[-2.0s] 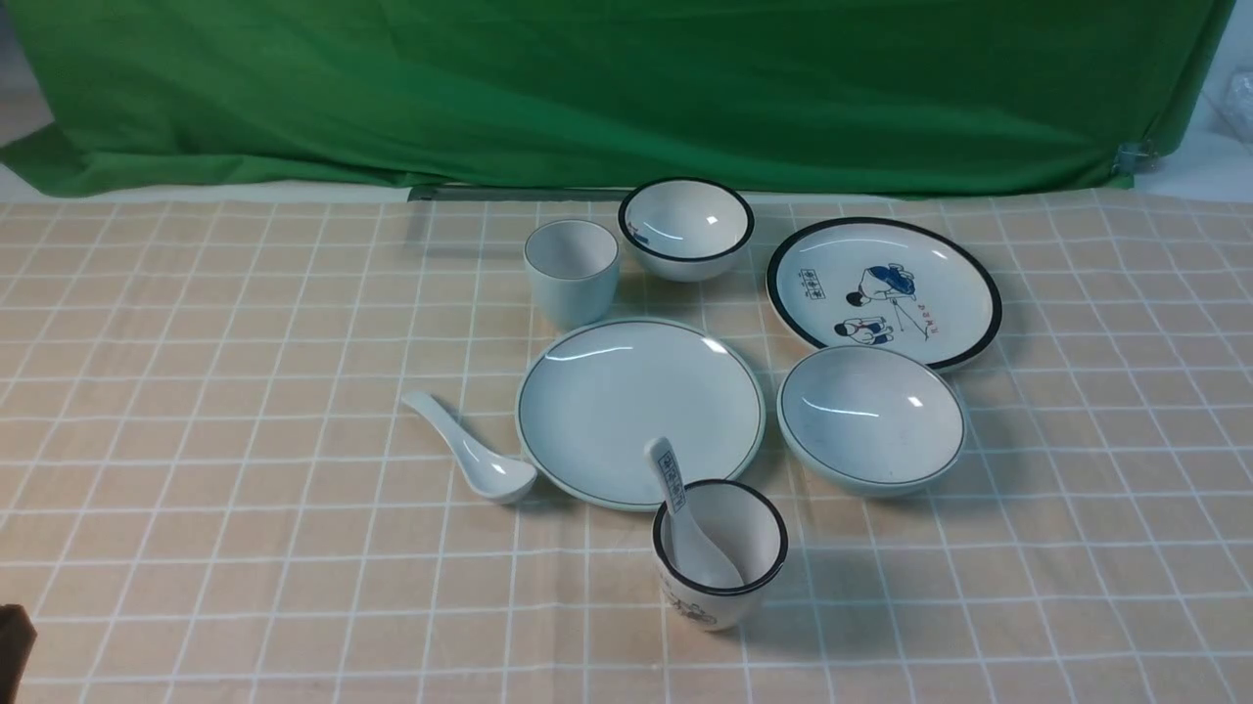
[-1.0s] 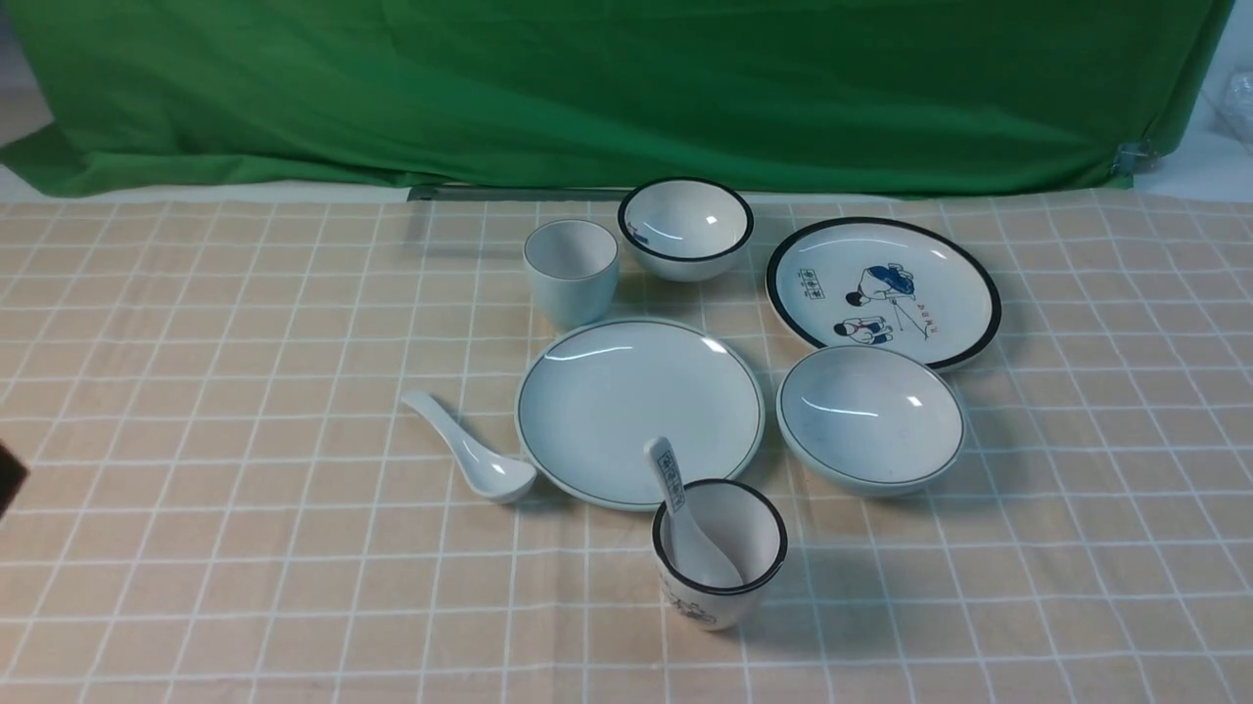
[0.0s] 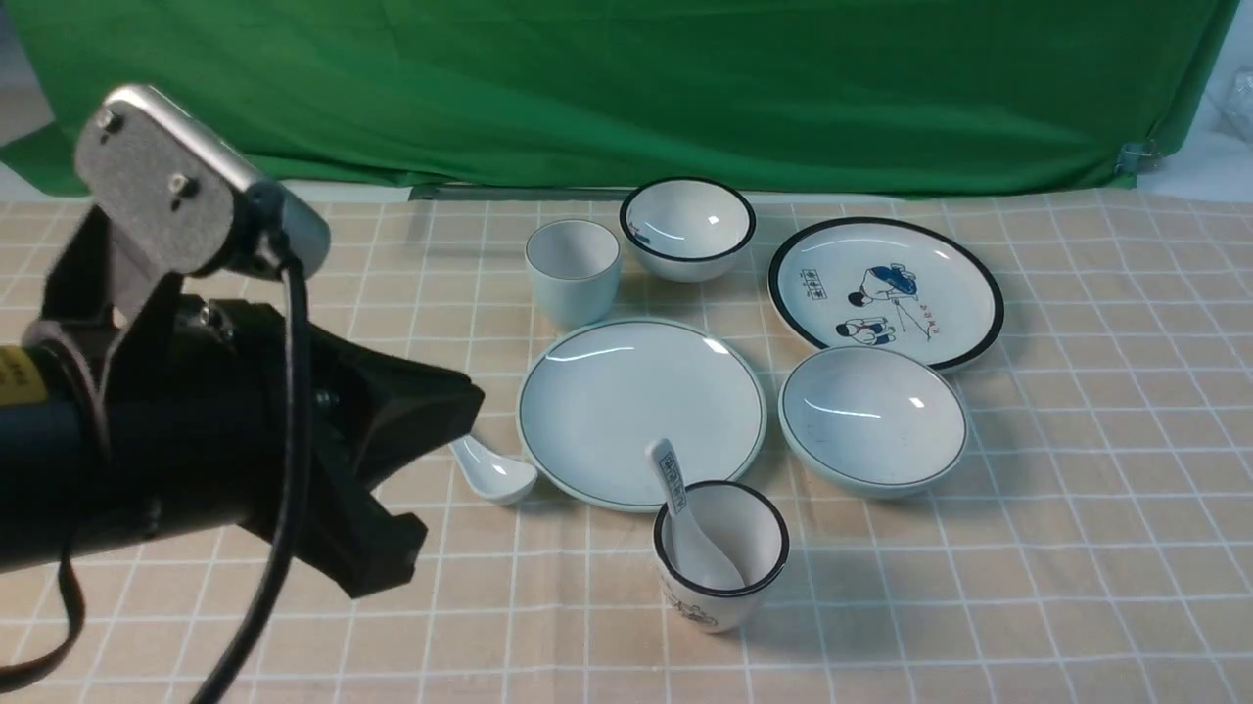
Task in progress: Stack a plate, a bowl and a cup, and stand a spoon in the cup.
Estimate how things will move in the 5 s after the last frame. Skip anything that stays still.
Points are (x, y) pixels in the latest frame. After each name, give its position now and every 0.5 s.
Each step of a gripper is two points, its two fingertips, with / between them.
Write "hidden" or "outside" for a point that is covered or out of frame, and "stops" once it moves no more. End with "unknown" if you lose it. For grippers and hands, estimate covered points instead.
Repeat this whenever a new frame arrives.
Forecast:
pale bowl with thin rim: (871, 418) (871, 418) (871, 418) (891, 399) (705, 258) (684, 325) (666, 383) stops
robot's left gripper: (465, 409)/(465, 409) (383, 381)/(384, 382) (254, 481)/(255, 481) (257, 513)/(257, 514) (256, 523)/(256, 524) (256, 529)/(257, 530) (256, 529)/(257, 530) (303, 548)/(304, 548) (393, 476)/(401, 477) (410, 373)/(418, 376) (224, 334)/(230, 336)
robot's right gripper: outside (1026, 429)/(1055, 407) (872, 496)/(904, 436) (847, 486)/(858, 460) (667, 322)/(674, 310) (627, 418)/(633, 407) (640, 465)/(657, 429) (638, 321)/(664, 277) (908, 294)/(913, 287) (779, 309)/(785, 301) (545, 273)/(586, 223)

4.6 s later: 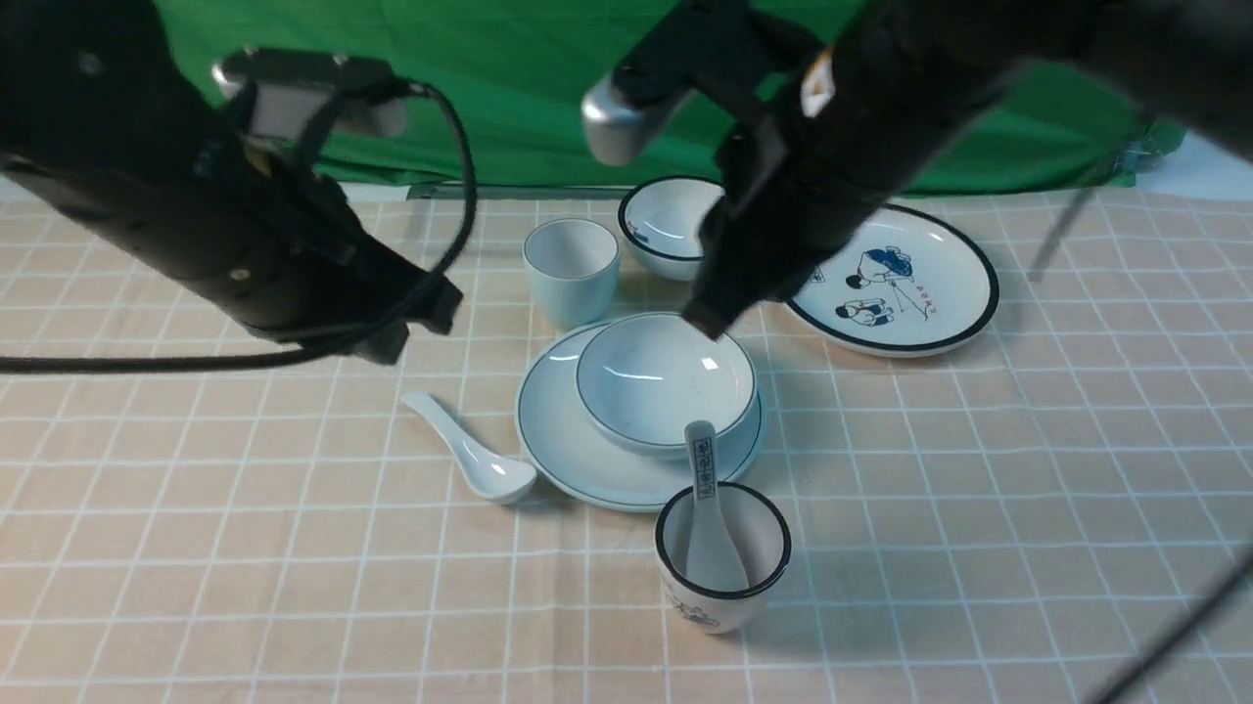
plain pale cup: (572, 272) (572, 272) (572, 272) (574, 266) (579, 256) (584, 246) (662, 286) (724, 338) (688, 362) (671, 369) (666, 365)
robot's left gripper: (392, 346)/(399, 348) (196, 344)/(202, 346) (194, 346)/(201, 348) (216, 358)/(222, 360) (216, 359)/(222, 361) (216, 357)/(222, 360) (209, 364)/(216, 366) (214, 356)/(220, 358) (222, 361)/(228, 364) (222, 363)/(228, 366) (369, 445)/(377, 446)
robot's right gripper: (719, 296)/(728, 283) (523, 267)/(565, 220) (513, 283)/(554, 237) (529, 306)/(568, 267) (548, 291)/(554, 284) (542, 257)/(548, 251) (562, 169)/(570, 161) (647, 340)/(653, 332) (635, 386)/(641, 378) (618, 403)/(654, 357) (814, 262)/(821, 255)

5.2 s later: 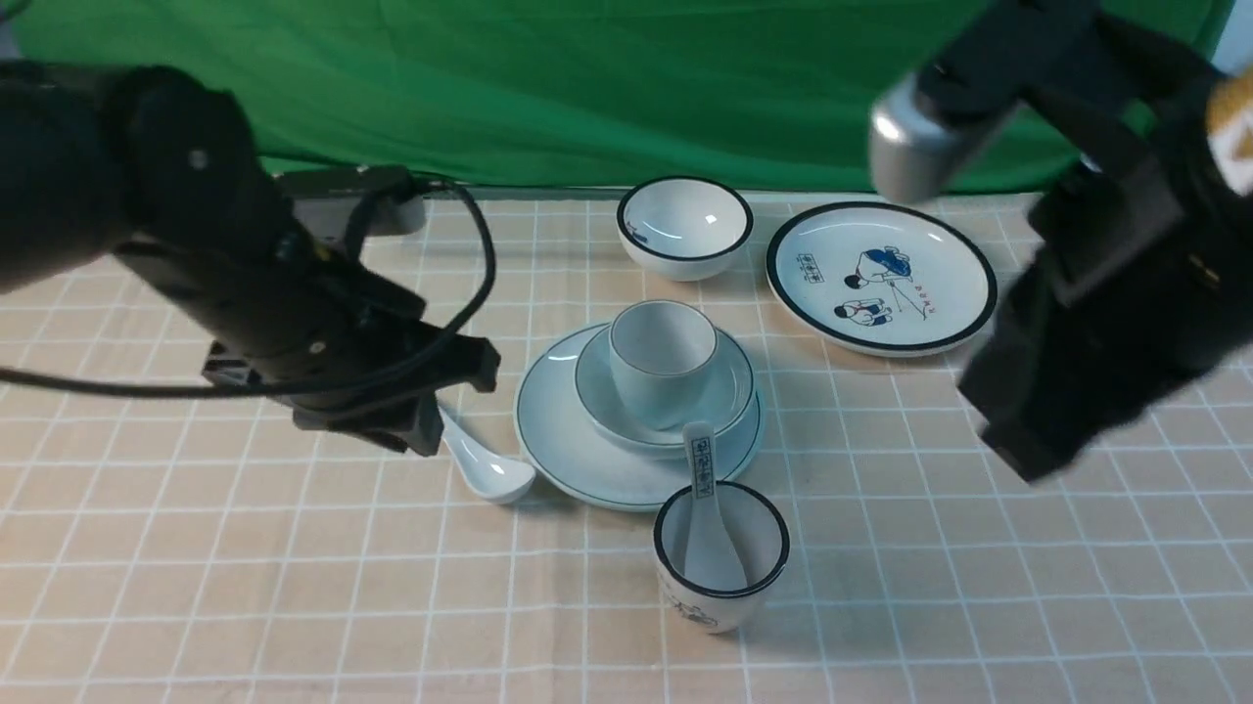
plain white spoon: (474, 452) (467, 453) (458, 454) (427, 444) (491, 383) (619, 288) (693, 253) (687, 309) stops
robot's left gripper: (411, 434)/(429, 435) (403, 441)/(460, 437) (416, 432)/(471, 426) (425, 432)/(442, 432) (576, 191)/(594, 195) (718, 175)/(734, 183) (696, 222)/(711, 228) (688, 252)/(729, 271) (592, 189)/(608, 197) (213, 408)/(214, 408) (278, 548)/(279, 549)
robot's right gripper: (969, 384)/(974, 379) (1159, 571)/(1168, 556) (1170, 581)/(1180, 562) (1175, 591)/(1186, 569) (1209, 640)/(1222, 615) (1205, 637)/(1220, 612) (1205, 638)/(1220, 612) (1204, 639)/(1220, 610) outside outside outside

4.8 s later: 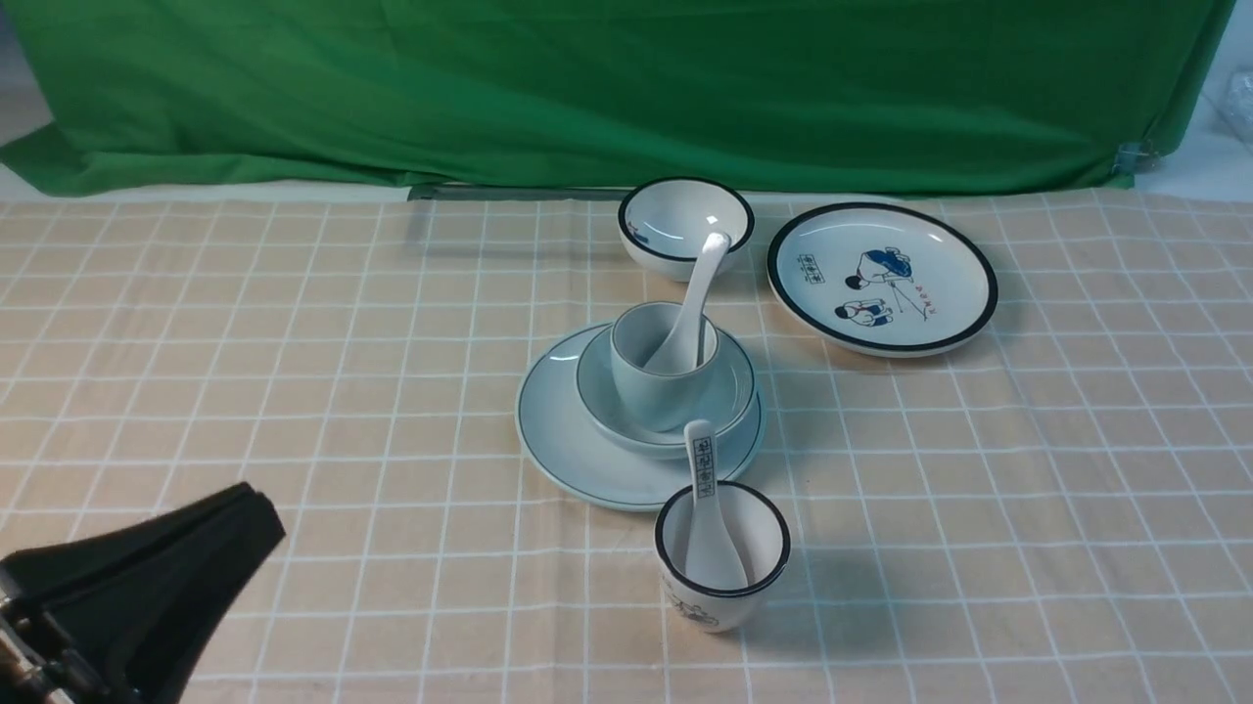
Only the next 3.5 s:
robot's left gripper: (261, 510)/(262, 511) (295, 601)/(296, 601) (303, 638)/(304, 639) (304, 640)/(304, 640) (305, 635)/(305, 636) (137, 523)/(138, 523) outside outside

